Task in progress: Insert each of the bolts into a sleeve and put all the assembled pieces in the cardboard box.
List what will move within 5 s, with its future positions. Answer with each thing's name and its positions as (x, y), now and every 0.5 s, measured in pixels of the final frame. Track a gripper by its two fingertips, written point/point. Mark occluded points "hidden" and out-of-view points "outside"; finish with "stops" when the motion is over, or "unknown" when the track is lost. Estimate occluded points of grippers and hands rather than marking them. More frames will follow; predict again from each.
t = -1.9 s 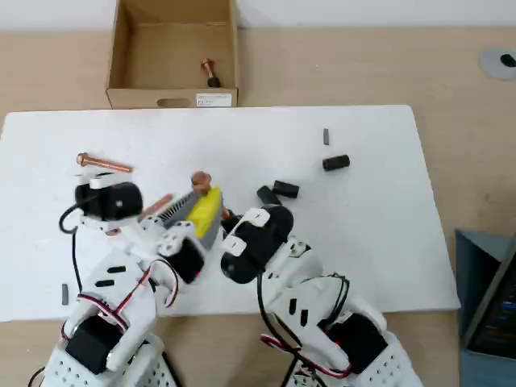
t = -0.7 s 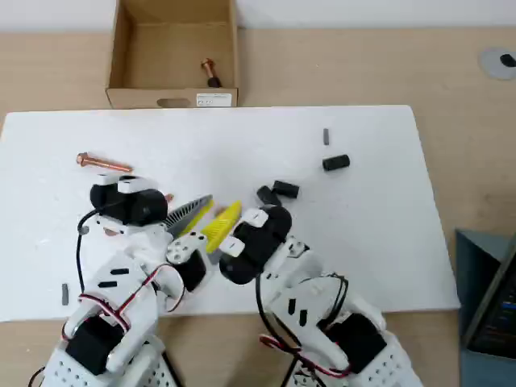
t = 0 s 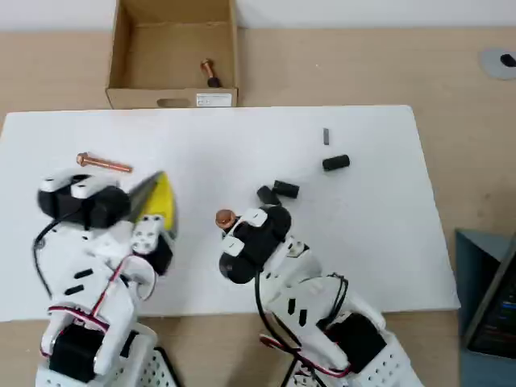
copper bolt: (239, 235) hidden hidden hidden hidden hidden hidden hidden hidden (193, 87) (193, 87)
black sleeve: (237, 231) hidden hidden hidden hidden hidden (192, 81) stops
left gripper: (160, 172)/(165, 173) (151, 185)/(157, 186) (142, 199)/(150, 199) (134, 213)/(142, 213) stops
right gripper: (231, 238)/(244, 227) (228, 182)/(241, 173) (224, 127)/(237, 118) (220, 71)/(233, 64) (205, 78)/(218, 72) (192, 84)/(207, 78) (189, 86)/(209, 79) (194, 86)/(216, 79) (208, 85)/(229, 77) (294, 95)/(314, 87) (297, 158)/(316, 145)

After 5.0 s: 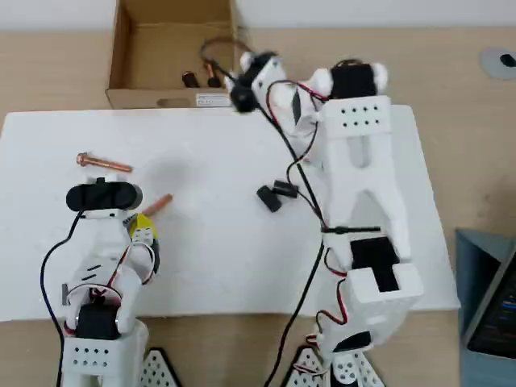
black sleeve: (285, 189) (285, 189) hidden hidden hidden hidden hidden hidden (373, 202) (372, 223) (373, 225)
left gripper: (134, 214)/(142, 214) (134, 214)/(142, 214) (134, 214)/(142, 214) (134, 214)/(142, 214) (134, 214)/(142, 214) (134, 214)/(142, 214) (133, 215)/(141, 215) (133, 216)/(141, 215) (116, 201)/(123, 198) (81, 171)/(89, 163) (79, 171)/(90, 156)
right gripper: (297, 158)/(316, 145) (293, 191)/(306, 172) (288, 195)/(297, 178) (285, 196)/(291, 180) (285, 191)/(291, 175) (290, 187)/(296, 172) (316, 188)/(325, 173) (342, 189)/(353, 175) (373, 210)/(384, 196) (372, 231)/(381, 215) (373, 233)/(383, 218)

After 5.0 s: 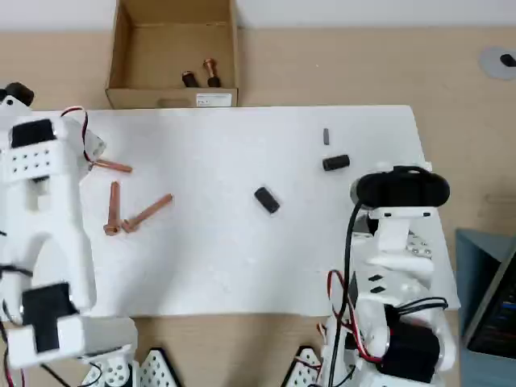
copper bolt: (104, 164) (104, 164) (104, 164) (102, 173) (104, 160) (117, 145) (134, 137) (156, 158) (178, 178) (192, 193) (206, 201)
black sleeve: (373, 225) (373, 225) (373, 225) (373, 225) (373, 225) (374, 229) (368, 233) (331, 229) (295, 225) (261, 229) (244, 237)
left gripper: (79, 171)/(90, 156) (85, 172)/(97, 157) (89, 167)/(102, 149) (85, 174)/(92, 165) (88, 159)/(95, 152) (102, 142)/(110, 134) (119, 131)/(130, 123) (139, 150)/(153, 142) (159, 168)/(177, 162) (169, 182)/(190, 176) (183, 189)/(204, 183)
right gripper: (373, 233)/(383, 218) (373, 233)/(383, 218) (373, 233)/(383, 218) (373, 233)/(383, 218) (373, 233)/(383, 218) (374, 237)/(384, 222) (367, 241)/(377, 226) (330, 237)/(341, 223) (292, 232)/(304, 220) (257, 236)/(270, 225) (239, 244)/(252, 233)

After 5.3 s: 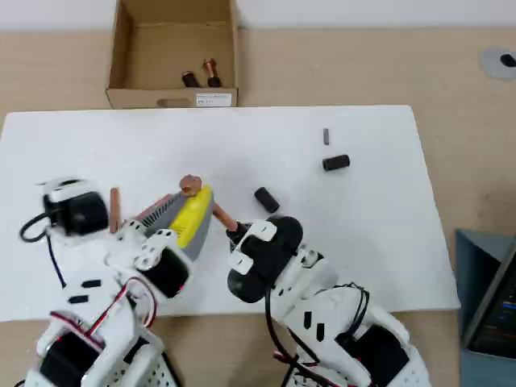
copper bolt: (211, 205) (222, 218) (232, 232) (240, 242) (243, 246) (260, 236) hidden hidden hidden hidden hidden
left gripper: (188, 192)/(209, 186) (201, 203)/(222, 201) (213, 215)/(236, 217) (204, 212)/(224, 216) (162, 189)/(172, 191) (125, 185)/(130, 184) (119, 207)/(125, 205) (126, 222)/(133, 220) stops
right gripper: (235, 244)/(248, 233) (235, 245)/(248, 234) (235, 246)/(248, 234) (236, 246)/(249, 235) (236, 248)/(249, 236) (251, 237)/(264, 226) (270, 187)/(283, 177) (258, 119)/(272, 110) (218, 71)/(231, 64) (203, 76)/(216, 70) (198, 81)/(212, 76)

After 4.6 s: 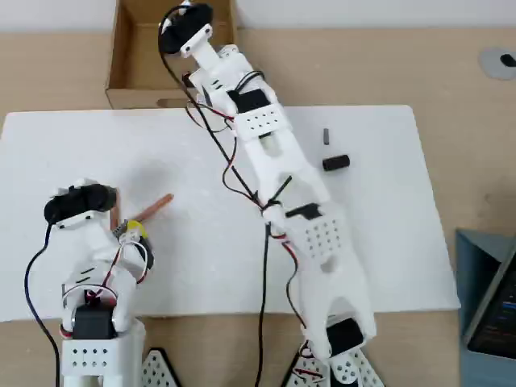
copper bolt: (193, 87) (193, 87) (187, 89) (181, 92) (177, 94) stops
black sleeve: (191, 81) (191, 81) (184, 84) (178, 87) (173, 90) stops
right gripper: (201, 78)/(214, 73) (198, 82)/(211, 77) (198, 82)/(214, 75) (198, 81)/(218, 73) (204, 82)/(226, 72) (233, 87)/(254, 76) (255, 101)/(276, 89) (267, 139)/(288, 126) (273, 186)/(293, 174) (262, 204)/(283, 191) (257, 205)/(277, 193)

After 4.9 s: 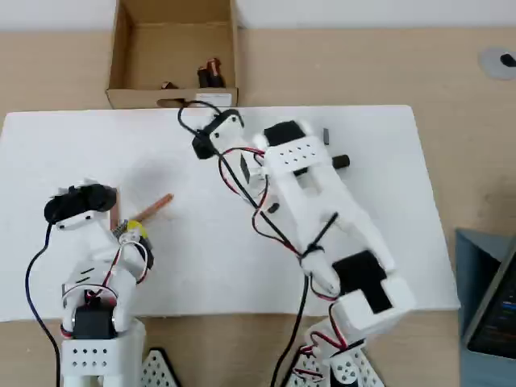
black sleeve: (267, 200) (266, 202) (265, 205) hidden (376, 198) (382, 207) (392, 223) stops
copper bolt: (115, 215) (115, 215) (115, 215) (115, 215) (115, 215) (115, 215) (115, 215) (115, 215) (115, 215) (108, 213) (102, 210)
left gripper: (126, 222)/(133, 220) (126, 222)/(133, 220) (126, 222)/(133, 220) (126, 222)/(133, 220) (118, 219)/(126, 217) (106, 216)/(118, 211) (95, 213)/(113, 205) (102, 216)/(127, 209) (104, 215)/(128, 214) (100, 214)/(118, 212) (95, 214)/(108, 209)
right gripper: (257, 205)/(278, 192) (257, 207)/(275, 196) (257, 209)/(271, 199) (284, 191)/(298, 180) (344, 198)/(357, 186) (380, 216)/(392, 204) (390, 231)/(402, 218) stops

